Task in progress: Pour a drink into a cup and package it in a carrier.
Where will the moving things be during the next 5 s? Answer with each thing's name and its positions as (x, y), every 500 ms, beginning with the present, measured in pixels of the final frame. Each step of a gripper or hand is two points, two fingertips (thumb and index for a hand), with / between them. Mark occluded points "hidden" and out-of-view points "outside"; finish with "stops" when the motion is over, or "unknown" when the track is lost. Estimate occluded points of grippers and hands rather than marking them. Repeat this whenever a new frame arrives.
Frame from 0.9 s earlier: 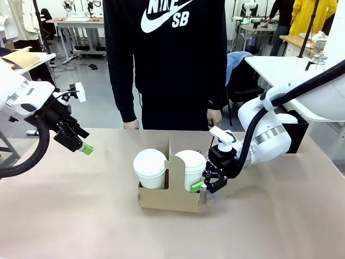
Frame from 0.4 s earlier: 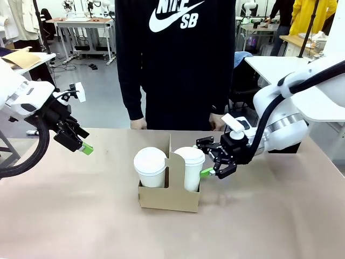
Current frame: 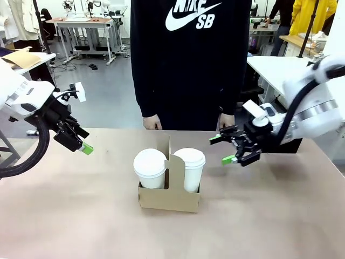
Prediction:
brown cardboard cup carrier: (169, 180) (169, 180) (169, 180) (169, 180) (169, 180) (169, 179) (172, 168) (189, 124) (228, 85) (280, 67) (315, 70)
white lidded paper cup: (151, 175) (151, 175) (151, 175) (151, 175) (151, 175) (152, 174) (156, 164) (181, 122) (230, 84) (292, 66) (332, 67)
white lidded paper cup: (188, 175) (188, 175) (188, 175) (188, 175) (188, 175) (188, 174) (189, 172) hidden hidden (272, 62) (304, 67)
right gripper: (222, 161)/(210, 141) (268, 142)/(268, 126) (270, 149)/(273, 136) stops
hand on the left: (161, 129)/(156, 132) (161, 129)/(157, 132) (166, 129)/(161, 132) (168, 128)/(163, 131) (171, 125)/(165, 129) (172, 129)/(160, 135) (175, 136)/(170, 144) (195, 93)/(190, 98) (237, 55)/(234, 62) (291, 42)/(288, 46) (327, 47)/(323, 51)
hand on the right: (221, 128)/(224, 131) (220, 127)/(223, 131) (222, 129)/(225, 132) (221, 129)/(225, 132) (221, 128)/(223, 131) (220, 124)/(218, 128) (217, 116)/(215, 119) (211, 107)/(211, 111) outside outside outside

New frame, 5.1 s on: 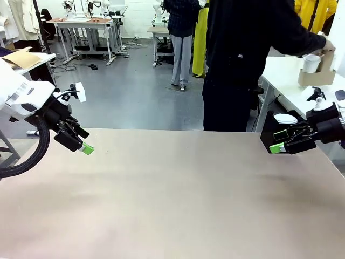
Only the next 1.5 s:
white lidded paper cup: (310, 68) (318, 69) stops
hand on the left: (334, 48)/(330, 52) (342, 49)/(338, 53) (311, 71)/(307, 75) (263, 101)/(259, 106)

